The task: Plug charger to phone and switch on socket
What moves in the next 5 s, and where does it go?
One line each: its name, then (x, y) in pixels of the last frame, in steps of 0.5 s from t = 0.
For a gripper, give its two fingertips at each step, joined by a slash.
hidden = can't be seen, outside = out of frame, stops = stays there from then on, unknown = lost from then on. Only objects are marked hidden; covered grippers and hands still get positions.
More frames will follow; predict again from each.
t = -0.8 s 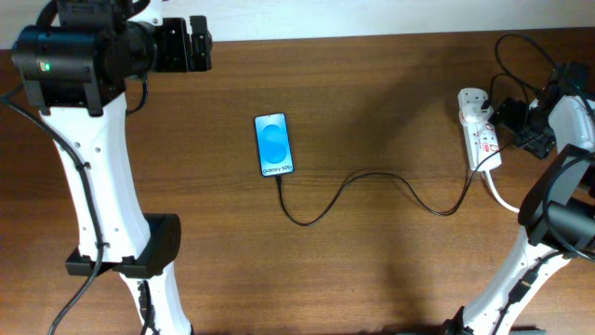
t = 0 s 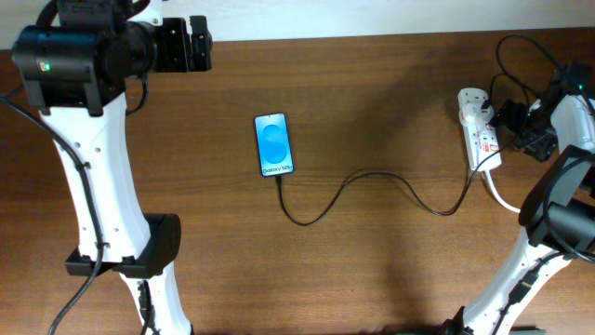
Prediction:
robot's right gripper: (495, 123)/(528, 147) (495, 122)/(529, 146) (491, 124)/(525, 147) (563, 97)/(593, 132) (495, 140)/(555, 150) (488, 120)/(539, 136) (435, 119)/(480, 113) (399, 193)/(443, 155) (395, 220)/(437, 193) (399, 216)/(442, 191) (399, 216)/(442, 191)

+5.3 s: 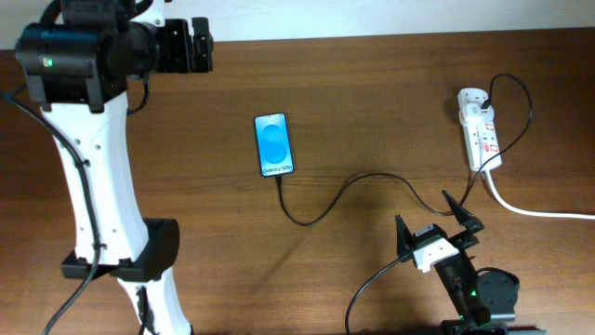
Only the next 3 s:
robot's left gripper: (154, 46)/(211, 44) (132, 143)/(193, 148) (141, 194)/(198, 196) (157, 211)/(208, 215) stops

